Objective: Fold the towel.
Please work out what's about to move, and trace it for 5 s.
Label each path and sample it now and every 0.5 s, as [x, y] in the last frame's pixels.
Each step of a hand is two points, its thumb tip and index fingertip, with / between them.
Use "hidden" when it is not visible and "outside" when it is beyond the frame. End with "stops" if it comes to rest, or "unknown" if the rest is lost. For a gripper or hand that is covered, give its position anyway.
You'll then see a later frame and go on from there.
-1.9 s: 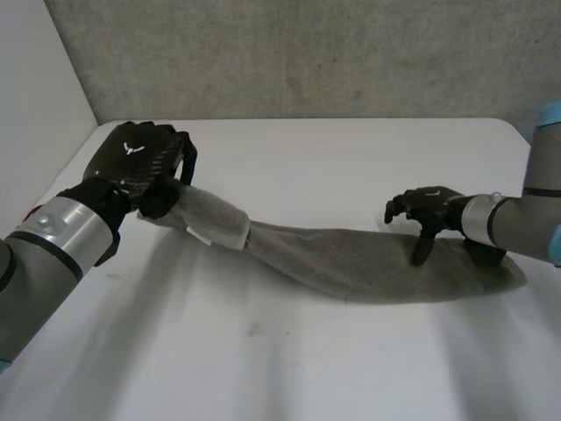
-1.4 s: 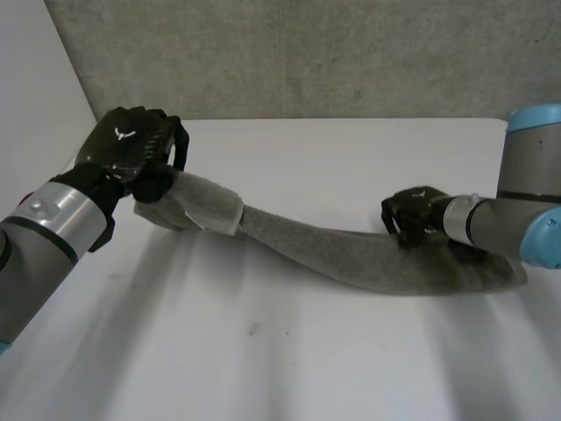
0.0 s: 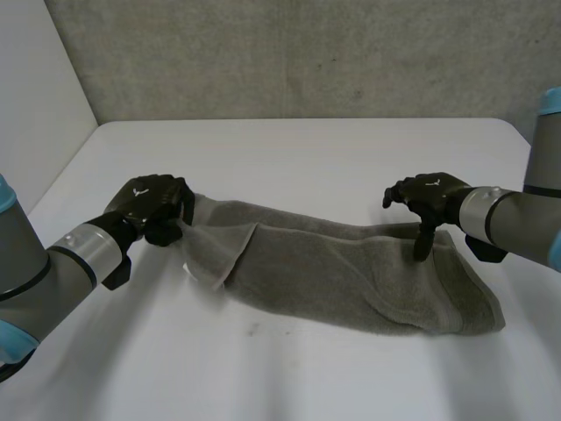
grey towel: [344, 268] [344, 268] [344, 268] [342, 268] [337, 268] [332, 267] [329, 266] [326, 266] [328, 263] [337, 256] [319, 226]
left robot hand: [178, 233]/[188, 223] [176, 231]/[186, 221] [175, 230]/[185, 219] [180, 236]/[191, 213] [192, 249]/[205, 198] [203, 262]/[219, 183] [210, 267]/[223, 187] [208, 263]/[212, 219] [190, 252]/[191, 231] [147, 232]/[155, 213] [148, 187]/[158, 176]
right robot hand: [419, 258]/[386, 206] [409, 258]/[393, 232] [411, 257]/[393, 233] [414, 255]/[396, 236] [422, 269]/[399, 244] [431, 283]/[403, 252] [435, 293]/[405, 259] [433, 299]/[404, 264] [452, 289]/[425, 258] [503, 257]/[478, 234] [474, 204]/[450, 188]

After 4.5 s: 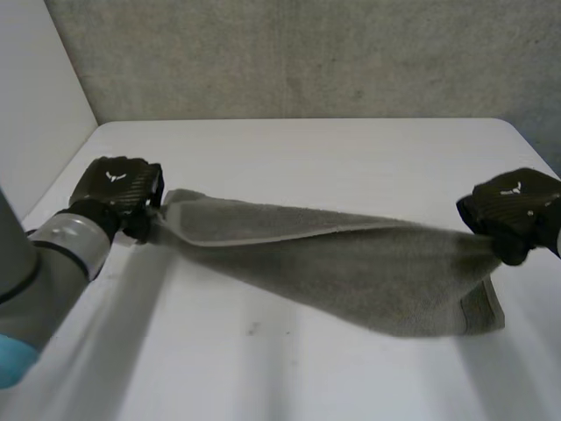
grey towel: [337, 256] [319, 226] [298, 103] [306, 219] [309, 218] [311, 217] [319, 216] [345, 214] [337, 202] [313, 74] [314, 168]
left robot hand: [147, 232]/[155, 213] [148, 187]/[158, 176] [115, 45]/[123, 41] [136, 213]/[144, 205] [136, 205]/[144, 198] [136, 197]/[144, 190] [137, 193]/[144, 184] [136, 205]/[142, 189] [141, 175]/[147, 162] [115, 30]/[124, 27] [155, 155]/[164, 145]
right robot hand: [503, 257]/[478, 234] [474, 204]/[450, 188] [460, 63]/[448, 55] [418, 293]/[397, 272] [430, 286]/[413, 266] [443, 280]/[429, 260] [468, 258]/[458, 236] [545, 173]/[540, 146] [536, 175]/[521, 159] [528, 48]/[514, 29] [471, 188]/[457, 169]

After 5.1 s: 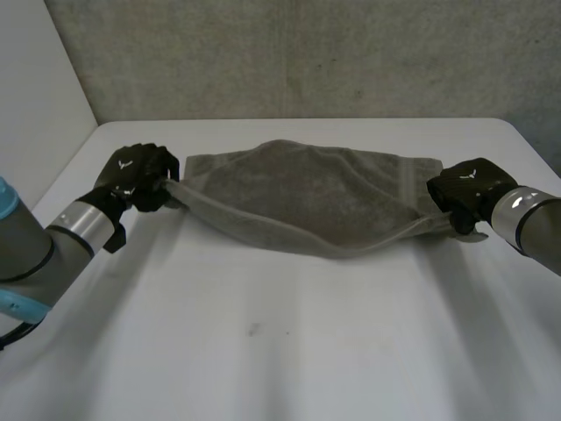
grey towel: [316, 198] [323, 224] [337, 255] [337, 249] [336, 245] [339, 244] [358, 243] [351, 246] [344, 250] [331, 251] [307, 249]
left robot hand: [167, 194]/[175, 182] [144, 227]/[153, 214] [154, 238]/[164, 224] [181, 215]/[194, 181] [193, 219]/[214, 151] [187, 245]/[210, 165] [187, 253]/[209, 173] [199, 250]/[223, 168] [212, 248]/[236, 164] [217, 245]/[243, 160] [213, 243]/[238, 157]
right robot hand: [458, 229]/[444, 210] [512, 232]/[496, 215] [517, 233]/[500, 217] [482, 210]/[465, 181] [481, 213]/[458, 156] [506, 265]/[479, 203] [539, 269]/[522, 242] [497, 283]/[472, 243] [455, 298]/[421, 244] [381, 295]/[351, 245] [260, 268]/[252, 245]

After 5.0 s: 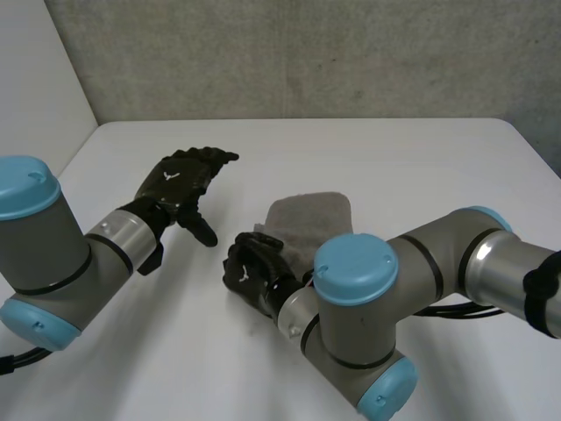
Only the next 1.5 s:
left robot hand: [213, 243]/[238, 157] [239, 210]/[250, 119] [299, 265]/[311, 184] [269, 285]/[281, 209]
right robot hand: [260, 268]/[252, 245] [349, 261]/[317, 178] [371, 255]/[356, 182] [334, 274]/[311, 212]

